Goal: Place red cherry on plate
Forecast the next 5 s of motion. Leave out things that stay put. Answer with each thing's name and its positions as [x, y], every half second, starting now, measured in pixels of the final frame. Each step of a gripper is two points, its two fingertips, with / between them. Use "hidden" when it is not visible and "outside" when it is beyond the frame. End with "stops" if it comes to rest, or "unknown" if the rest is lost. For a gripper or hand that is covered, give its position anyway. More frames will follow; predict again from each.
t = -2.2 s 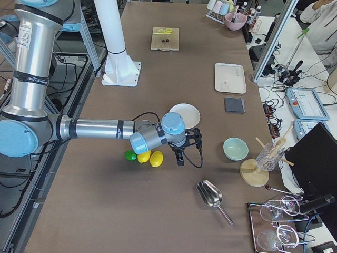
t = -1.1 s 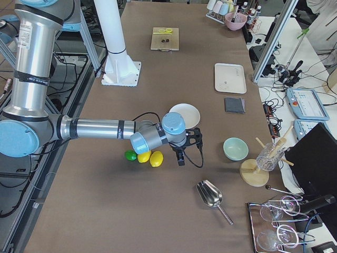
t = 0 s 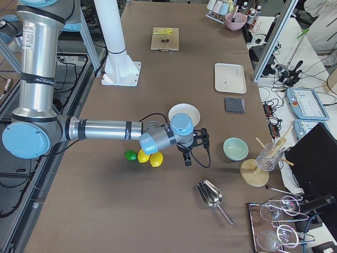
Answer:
round white plate: [184, 116] [184, 116] [184, 116] [184, 116] [184, 116] [184, 116] [184, 115] [184, 112] [183, 105] [181, 92] [178, 79]
robot's left gripper: outside outside outside/[189, 0] outside/[188, 0] outside/[188, 0] outside outside outside outside/[188, 1] outside/[188, 3] [181, 9]/[183, 12]
robot's right gripper: [185, 145]/[188, 161] [190, 135]/[194, 150] [194, 119]/[197, 133] [190, 119]/[193, 130] [187, 121]/[189, 131] [186, 125]/[188, 130] [186, 127]/[187, 128] [186, 125]/[186, 126] [189, 117]/[189, 117] [188, 99]/[188, 99] [178, 87]/[179, 87]

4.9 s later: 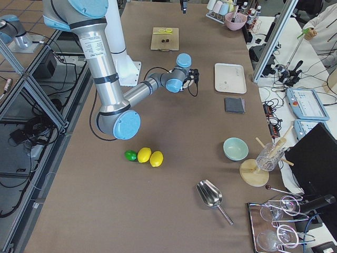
round white plate: [179, 80] [173, 76] [171, 75] [170, 75] [169, 74] stops
robot's left gripper: [182, 7]/[184, 10] [174, 19]/[177, 24] [170, 27]/[172, 32] [168, 31]/[169, 36] [168, 33]/[170, 38] [168, 33]/[170, 38] [169, 34]/[170, 39] stops
robot's right gripper: [180, 88]/[180, 88] [174, 83]/[174, 83] [171, 82]/[171, 83] [170, 83]/[170, 83] [170, 82]/[170, 83] [169, 81]/[169, 81] [170, 79]/[170, 81] [173, 72]/[173, 83] [176, 72]/[176, 83] [177, 70]/[176, 81] [179, 69]/[179, 81]

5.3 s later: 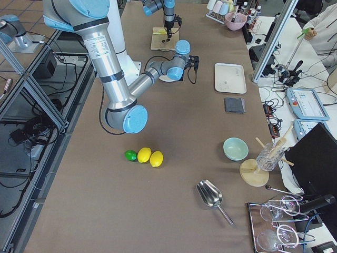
dark red cherry pair: [165, 41] [166, 47] [167, 53] [168, 59] [167, 64] [165, 69] [165, 72] stops
robot's left gripper: [168, 36]/[168, 37] [170, 38]/[170, 39] [174, 45]/[174, 46] [172, 57]/[172, 57] [169, 65]/[169, 66] [168, 68]/[168, 69] [168, 68]/[168, 69] [170, 59]/[172, 65] [182, 37]/[182, 45] [194, 11]/[192, 17] outside/[191, 3]
robot's right gripper: [182, 67]/[181, 79] [185, 70]/[184, 82] [188, 80]/[187, 92] [189, 94]/[189, 107] [187, 108]/[187, 122] [184, 117]/[185, 131] [183, 118]/[183, 133] [183, 118]/[183, 133] [183, 120]/[185, 135] [182, 126]/[184, 141] [180, 140]/[183, 156]

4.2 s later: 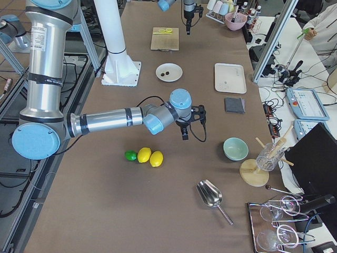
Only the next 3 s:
robot's left gripper: [190, 24]/[188, 32] [196, 1]/[192, 8] outside/[190, 2] stops
robot's right gripper: [183, 121]/[185, 137] [180, 133]/[183, 149] [179, 142]/[182, 159] stops

